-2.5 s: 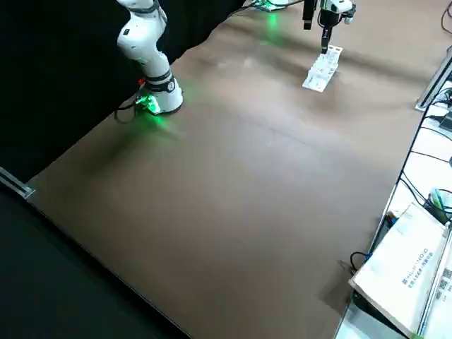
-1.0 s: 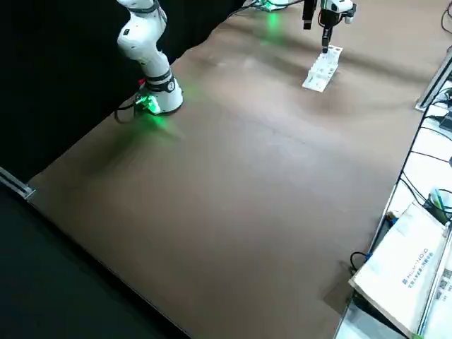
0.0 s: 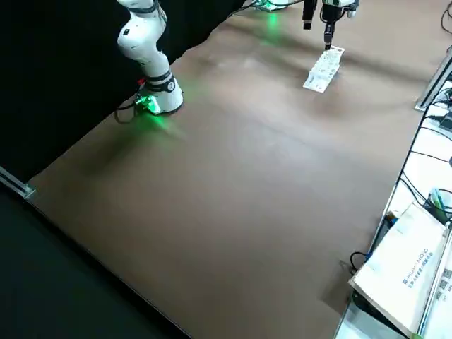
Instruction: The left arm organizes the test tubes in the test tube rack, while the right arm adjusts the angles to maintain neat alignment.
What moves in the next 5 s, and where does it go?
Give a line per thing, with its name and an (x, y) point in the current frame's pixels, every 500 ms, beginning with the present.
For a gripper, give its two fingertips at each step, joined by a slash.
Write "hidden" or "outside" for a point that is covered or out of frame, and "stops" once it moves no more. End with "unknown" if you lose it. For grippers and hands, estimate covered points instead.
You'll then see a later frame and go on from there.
clear test tube: (326, 57) (330, 46) (333, 35) (338, 32) (338, 36) (338, 40) (337, 42) (336, 46) (335, 48) (333, 51) (332, 54)
right gripper: (327, 49)/(328, 47) (331, 38)/(332, 35) (334, 26)/(335, 23) (340, 24)/(341, 21) (340, 28)/(341, 25) (340, 32)/(341, 29) (338, 34)/(340, 31) (337, 37)/(338, 34) (335, 40)/(337, 37) (334, 43)/(336, 40) (333, 46)/(334, 43)

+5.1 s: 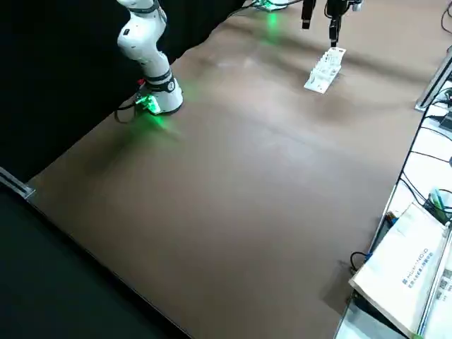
right gripper: (333, 47)/(334, 43) (326, 32)/(327, 28) (319, 18)/(321, 13) (321, 29)/(323, 25) (323, 41)/(325, 36) (325, 49)/(327, 44) (329, 51)/(330, 46) (332, 52)/(334, 47) (337, 47)/(339, 42) (342, 43)/(344, 38) (330, 36)/(332, 31)

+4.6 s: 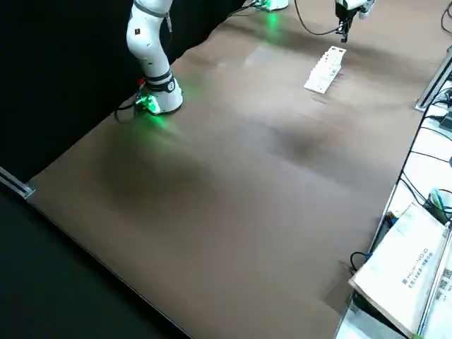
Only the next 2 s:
right gripper: (343, 42)/(345, 37) (327, 34)/(329, 29) (309, 26)/(311, 22) (284, 18)/(287, 14) (284, 11)/(287, 7)

